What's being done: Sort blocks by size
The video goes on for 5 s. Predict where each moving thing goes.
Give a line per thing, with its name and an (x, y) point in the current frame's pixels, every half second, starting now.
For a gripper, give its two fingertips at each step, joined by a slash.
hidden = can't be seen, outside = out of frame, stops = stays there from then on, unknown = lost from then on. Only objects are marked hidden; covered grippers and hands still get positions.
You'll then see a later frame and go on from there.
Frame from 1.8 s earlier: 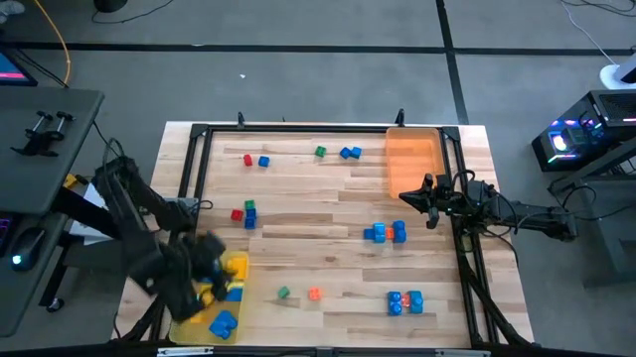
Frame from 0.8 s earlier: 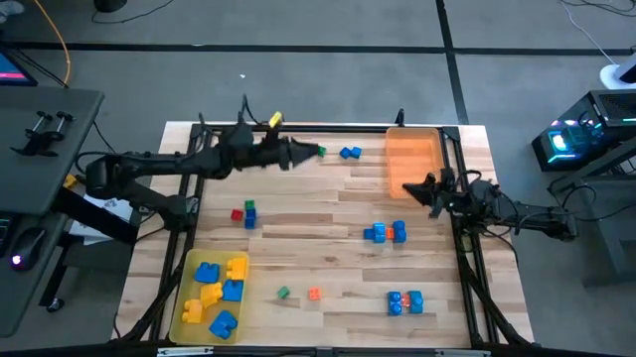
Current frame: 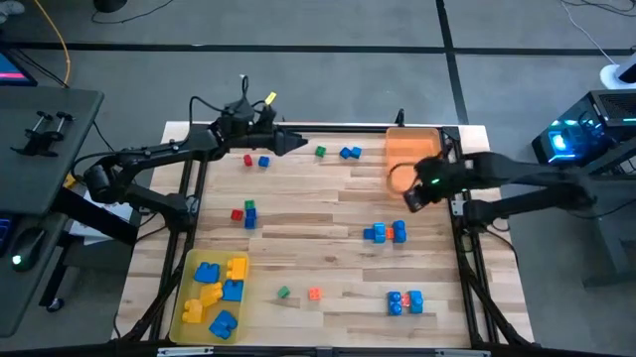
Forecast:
large blue block: (399, 231) (399, 231) (399, 231) (402, 231) (375, 224) (326, 211) (281, 222) (240, 251) (227, 267) stops
robot's left gripper: (302, 138)/(307, 142) (299, 147)/(305, 152) (299, 147)/(305, 152) (299, 147)/(305, 152) (299, 147)/(305, 152) (303, 159)/(302, 163) (259, 157)/(246, 167) (240, 140)/(229, 149) (245, 147)/(235, 154) (247, 143)/(240, 152) (261, 144)/(257, 154)
robot's right gripper: (409, 198)/(410, 198) (397, 224)/(408, 221) (393, 226)/(407, 223) (394, 228)/(403, 226) (394, 196)/(401, 195) (324, 186)/(327, 183) (276, 223)/(278, 218) (234, 252)/(235, 245) (220, 268)/(224, 253) (264, 234)/(268, 214) (352, 216)/(362, 199)

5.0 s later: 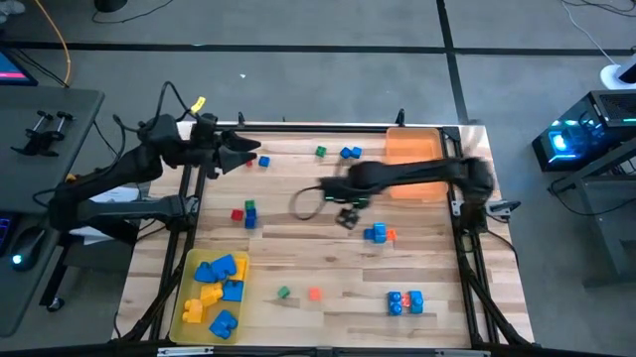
large light blue rounded block: (379, 232) (379, 232) (379, 232) (380, 231) (332, 204) (266, 227) (240, 262) (236, 273) (232, 284) stops
robot's left gripper: (261, 144)/(257, 154) (283, 153)/(287, 163) (290, 174)/(296, 183) (295, 157)/(298, 167) (223, 86)/(213, 100) (228, 98)/(219, 108) (226, 94)/(216, 104) (233, 95)/(225, 105) (259, 106)/(256, 115) (283, 122)/(284, 129) (298, 179)/(300, 192)
robot's right gripper: (352, 216)/(362, 199) (372, 231)/(391, 230) (372, 231)/(387, 229) (377, 230)/(383, 229) (341, 183)/(347, 181) (266, 233)/(268, 228) (231, 267)/(232, 258) (257, 251)/(258, 237) (348, 237)/(352, 224) (387, 282)/(400, 279) (386, 301)/(402, 297)

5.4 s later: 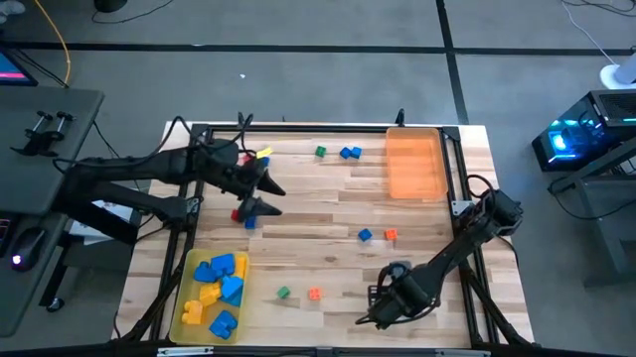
large blue block: hidden hidden hidden hidden (260, 244) (233, 265) (261, 282) (278, 292) (278, 293) hidden hidden
small green block: (283, 293) (283, 293) (283, 293) (283, 293) (283, 293) (286, 293) (298, 297) (305, 299) stops
robot's left gripper: (284, 194)/(281, 212) (275, 200)/(270, 219) (278, 202)/(273, 220) (239, 170)/(221, 192) (215, 146)/(198, 166) (221, 149)/(206, 168) (221, 149)/(206, 169) (225, 154)/(212, 173) (239, 160)/(228, 178) (246, 163)/(237, 181) (256, 174)/(250, 191)
robot's right gripper: (391, 301)/(408, 301) (388, 300)/(405, 301) (385, 299)/(396, 299) (333, 262)/(341, 260) (253, 242)/(258, 238) (220, 262)/(225, 256) (233, 269)/(241, 252) (277, 283)/(292, 266) (274, 295)/(291, 282) (271, 298)/(287, 285) (278, 295)/(295, 284)

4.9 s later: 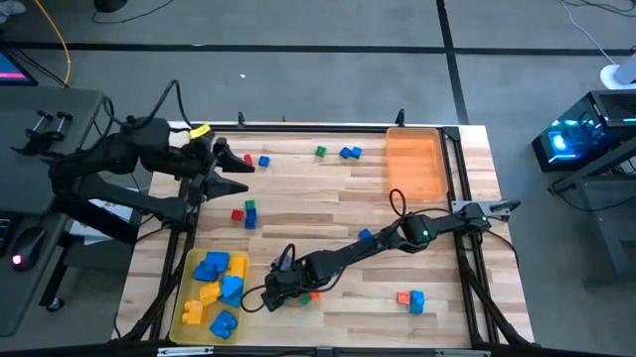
robot's left gripper: (254, 170)/(248, 187) (259, 187)/(253, 205) (260, 194)/(256, 213) (257, 203)/(251, 223) (257, 217)/(252, 238) (259, 226)/(254, 246) (259, 226)/(254, 246) (259, 224)/(255, 244) (260, 222)/(257, 242) (260, 222)/(256, 242) (249, 226)/(240, 246)
robot's right gripper: (274, 299)/(291, 287) (307, 277)/(315, 270) (323, 257)/(330, 250) (321, 254)/(332, 243) (320, 255)/(334, 245) (311, 263)/(325, 254) (292, 264)/(306, 254) (299, 263)/(313, 254) (311, 259)/(324, 249) (319, 258)/(327, 251) (301, 249)/(306, 244)

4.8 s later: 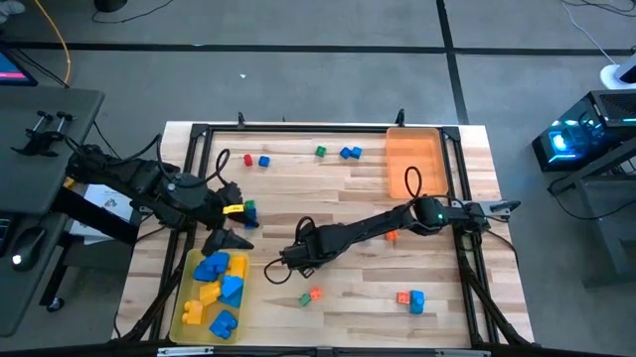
robot's left gripper: (258, 226)/(253, 246) (234, 204)/(221, 223) (248, 211)/(242, 231) (247, 216)/(239, 237) (243, 214)/(236, 235) stops
robot's right gripper: (318, 254)/(325, 248) (270, 254)/(271, 253) (300, 260)/(307, 244) (294, 247)/(304, 229) (304, 261)/(309, 241) (306, 261)/(311, 243) (298, 269)/(303, 250) (285, 266)/(293, 248) (293, 262)/(302, 239) (301, 269)/(310, 246) (298, 268)/(306, 246)

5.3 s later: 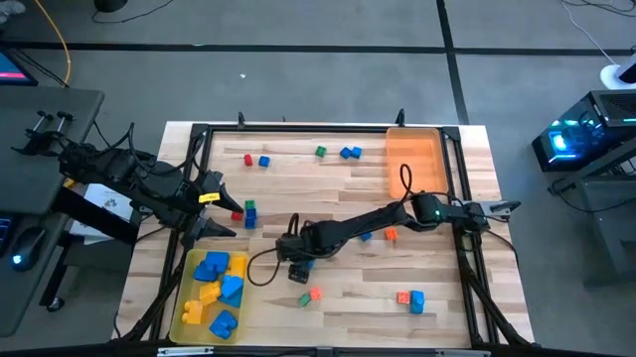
large blue block: (305, 259) (306, 258) (266, 248) (244, 263) (237, 269) (227, 269) (232, 272) (233, 268) stops
robot's left gripper: (242, 212)/(236, 234) (243, 212)/(236, 234) (236, 207)/(222, 228) (248, 211)/(238, 231) (281, 221)/(272, 242) (282, 222)/(272, 243) (281, 223)/(271, 244) (276, 229)/(263, 249) (266, 218)/(252, 241) stops
robot's right gripper: (294, 268)/(301, 245) (301, 264)/(307, 248) (256, 257)/(263, 239) (233, 273)/(238, 255) (228, 279)/(230, 262) (219, 280)/(221, 264) (220, 284)/(226, 262) (224, 263)/(230, 242) (301, 263)/(304, 243) (390, 273)/(396, 260) (419, 317)/(432, 315)

